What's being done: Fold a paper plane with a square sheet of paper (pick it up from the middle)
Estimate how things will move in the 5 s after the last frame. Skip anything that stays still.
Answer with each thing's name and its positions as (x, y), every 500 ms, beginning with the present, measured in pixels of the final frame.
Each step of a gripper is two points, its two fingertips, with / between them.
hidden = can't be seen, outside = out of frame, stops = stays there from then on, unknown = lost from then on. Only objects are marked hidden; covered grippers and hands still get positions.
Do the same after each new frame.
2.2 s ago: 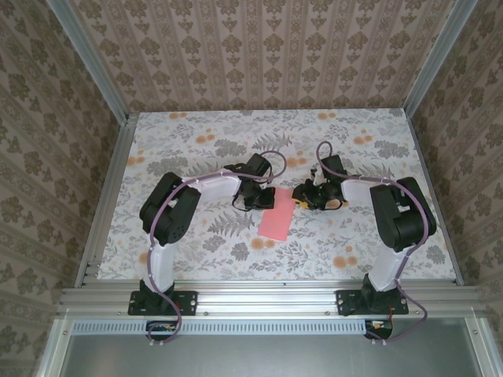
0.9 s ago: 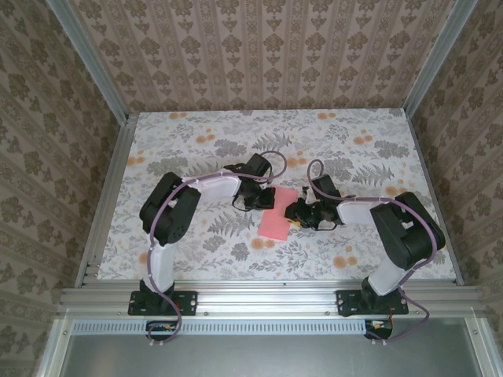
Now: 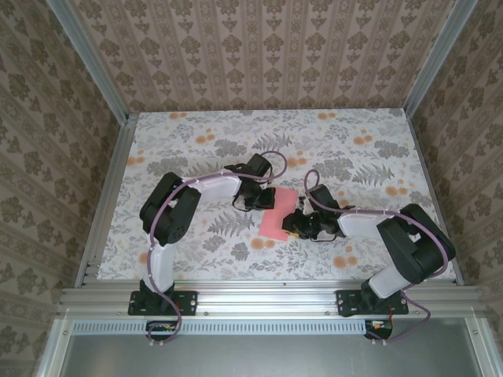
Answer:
robot's left gripper: (270, 208)/(270, 208) (270, 208)/(271, 208) (270, 208)/(271, 208) (266, 206)/(270, 206) (239, 208)/(248, 206) (235, 207)/(244, 205) (232, 206)/(241, 204) (220, 207)/(229, 203) (245, 210)/(256, 206) (248, 213)/(259, 208) (252, 213)/(262, 209)
robot's right gripper: (281, 228)/(286, 231) (280, 233)/(285, 236) (280, 237)/(285, 240) (285, 221)/(293, 224) (287, 209)/(298, 212) (284, 208)/(294, 210) (279, 203)/(290, 204) (284, 200)/(296, 199) (279, 213)/(290, 214) stops

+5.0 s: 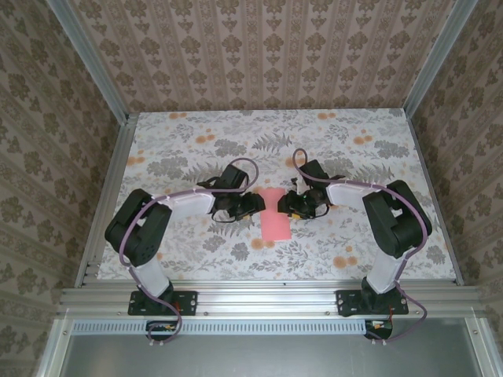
robot's left gripper: (252, 213)/(262, 209) (254, 215)/(263, 211) (259, 215)/(267, 211) (262, 213)/(269, 210) (257, 211)/(267, 207) (257, 218)/(267, 213) (262, 219)/(271, 215) (264, 216)/(273, 212) (264, 213)/(273, 208) (252, 223)/(263, 217) (259, 225)/(268, 219)

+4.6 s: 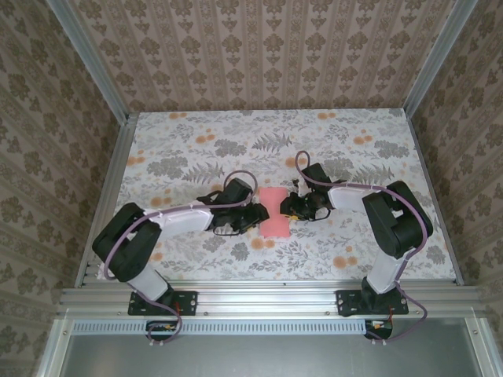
robot's left gripper: (255, 225)/(265, 218) (260, 224)/(269, 218) (264, 218)/(270, 214) (265, 212)/(266, 211) (267, 204)/(267, 204) (266, 206)/(266, 206) (266, 206)/(266, 206) (264, 208)/(265, 208) (240, 207)/(253, 200) (246, 223)/(248, 222) (251, 227)/(253, 226)
robot's right gripper: (280, 213)/(286, 216) (280, 213)/(286, 216) (280, 213)/(286, 216) (280, 212)/(287, 214) (283, 211)/(292, 210) (265, 234)/(274, 222) (265, 226)/(271, 219) (269, 222)/(269, 222) (263, 227)/(263, 227) (266, 221)/(266, 221) (269, 219)/(269, 219)

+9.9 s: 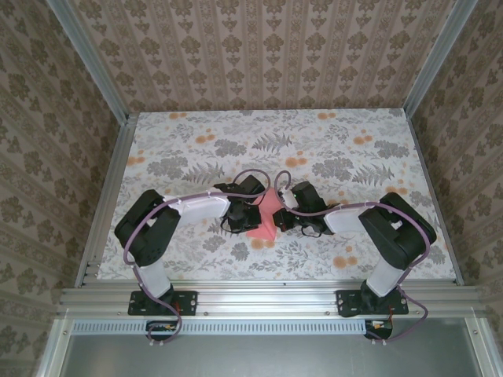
robot's left gripper: (251, 228)/(252, 227) (251, 228)/(252, 227) (251, 228)/(251, 228) (248, 226)/(253, 225) (259, 206)/(262, 205) (263, 208)/(265, 207) (261, 213)/(263, 211) (262, 212)/(264, 211) (262, 213)/(264, 211) stops
robot's right gripper: (273, 218)/(273, 218) (272, 216)/(272, 216) (272, 217)/(272, 217) (272, 217)/(272, 217) (272, 217)/(273, 217) (272, 217)/(273, 217) (272, 217)/(272, 217) (272, 216)/(278, 214) (271, 221)/(274, 221) (267, 227)/(269, 228) (266, 229)/(268, 230)

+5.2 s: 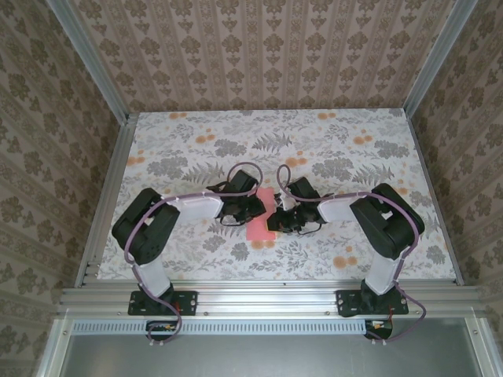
robot's left gripper: (258, 214)/(262, 212) (262, 215)/(265, 213) (261, 217)/(264, 216) (261, 217)/(264, 216) (261, 217)/(264, 216) (261, 217)/(264, 216) (262, 217)/(264, 216) (262, 217)/(264, 216) (260, 218)/(263, 216) (268, 217)/(271, 216) (266, 222)/(269, 220)
robot's right gripper: (266, 229)/(268, 230) (266, 229)/(268, 230) (268, 228)/(270, 229) (265, 230)/(267, 230) (269, 236)/(271, 236) (271, 238)/(273, 238) (277, 241)/(279, 242) (271, 229)/(274, 230) stops

